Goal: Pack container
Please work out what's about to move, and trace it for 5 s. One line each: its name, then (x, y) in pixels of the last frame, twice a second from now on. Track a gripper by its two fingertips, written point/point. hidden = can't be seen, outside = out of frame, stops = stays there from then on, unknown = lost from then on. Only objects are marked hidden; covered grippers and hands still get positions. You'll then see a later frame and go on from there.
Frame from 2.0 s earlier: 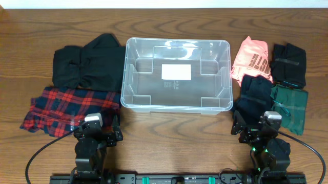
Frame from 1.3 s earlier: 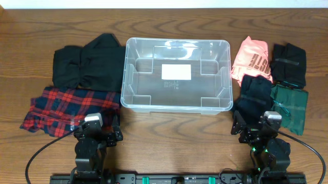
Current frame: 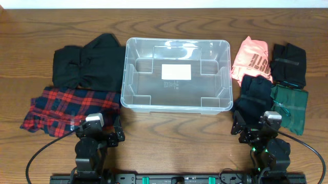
folded green garment: (290, 108) (290, 108) (290, 108) (290, 108) (290, 108) (289, 108) (288, 108) (285, 98) (259, 62) (175, 57) (155, 68)
robot's right gripper: (237, 112)/(261, 114) (237, 111)/(262, 113) (233, 108)/(255, 108) (259, 75)/(286, 86) (301, 85)/(318, 105) (297, 99)/(313, 116) (293, 108)/(301, 116) (301, 100)/(302, 100) (269, 53)/(270, 53) (171, 61)/(171, 62) (152, 69)/(153, 69)

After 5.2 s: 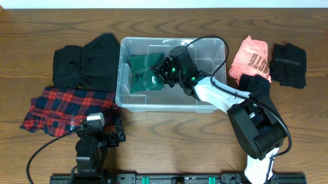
small folded black garment: (289, 65) (289, 65) (289, 65) (289, 65) (289, 64) (284, 61) (247, 56) (182, 58) (165, 68) (166, 71) (169, 73)
robot's right gripper: (150, 68)/(154, 73) (201, 51)/(214, 56) (292, 55)/(309, 73) (298, 72)/(309, 89) (296, 74)/(303, 86) (293, 80)/(294, 81) (252, 56)/(253, 56) (186, 63)/(187, 63) (172, 73)/(172, 73) (179, 78)/(184, 83) (198, 64)/(209, 67)

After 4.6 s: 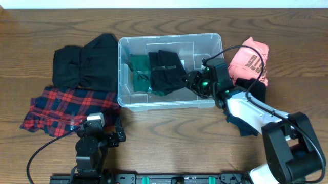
pink printed shirt: (249, 62) (249, 62) (249, 62) (249, 62) (249, 62) (262, 52) (253, 52) (223, 63) (194, 75) stops
folded navy garment: (248, 106) (248, 106) (248, 106) (248, 106) (248, 106) (251, 108) (253, 110) stops
robot's right gripper: (181, 80)/(187, 84) (206, 57)/(223, 61) (280, 56)/(295, 72) (263, 59)/(273, 71) (255, 67)/(261, 72) (269, 63)/(269, 63) (234, 49)/(234, 49) (195, 64)/(195, 64) (207, 69)/(214, 70) (197, 65)/(201, 65) (265, 59)/(286, 76)

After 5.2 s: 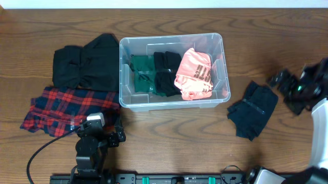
folded navy garment: (253, 110) (252, 110) (251, 110) (208, 93) (164, 76) (148, 75) stops
robot's left gripper: (96, 114)/(121, 114) (96, 114)/(121, 114) (96, 114)/(121, 114) (96, 114)/(121, 114) (96, 114)/(122, 114) (96, 114)/(121, 114) (96, 114)/(121, 114) (96, 114)/(122, 114) (96, 114)/(122, 114) (96, 114)/(121, 114) (77, 112)/(107, 107)
robot's right gripper: (267, 82)/(283, 101) (255, 107)/(266, 124) (259, 116)/(260, 118) (260, 67)/(260, 67) (163, 60)/(163, 60) (151, 78)/(160, 81) (167, 61)/(174, 60) (148, 77)/(153, 77) (159, 59)/(179, 57) (261, 44)/(281, 58) (265, 49)/(284, 66)

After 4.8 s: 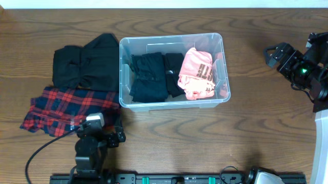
red plaid shirt: (72, 110) (72, 110) (72, 110) (72, 110) (73, 110) (80, 93) (87, 76) (94, 58) (135, 56) (175, 55) (171, 68)
robot's left gripper: (95, 115)/(121, 114) (44, 103)/(79, 90) (31, 123)/(57, 100) (27, 146)/(32, 118) (46, 129)/(46, 107) (53, 109)/(53, 106) (39, 86)/(39, 84) (78, 60)/(79, 58) (153, 36)/(155, 34) (179, 46)/(180, 44) (156, 76)/(171, 64)

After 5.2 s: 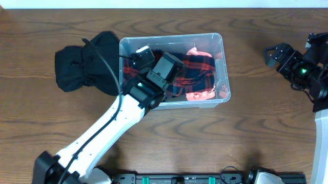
large black garment: (92, 65) (92, 65) (92, 65) (92, 65) (92, 65) (91, 66) (90, 67) (106, 64) (161, 49) (195, 48) (197, 54)
robot's left gripper: (152, 70)/(170, 62) (149, 70)/(150, 70) (144, 70)/(159, 71) (51, 59)/(76, 43) (41, 84)/(51, 65) (64, 78)/(71, 65) (72, 74)/(72, 73) (64, 57)/(64, 56) (152, 34)/(152, 35) (210, 29)/(210, 29) (197, 58)/(197, 58)

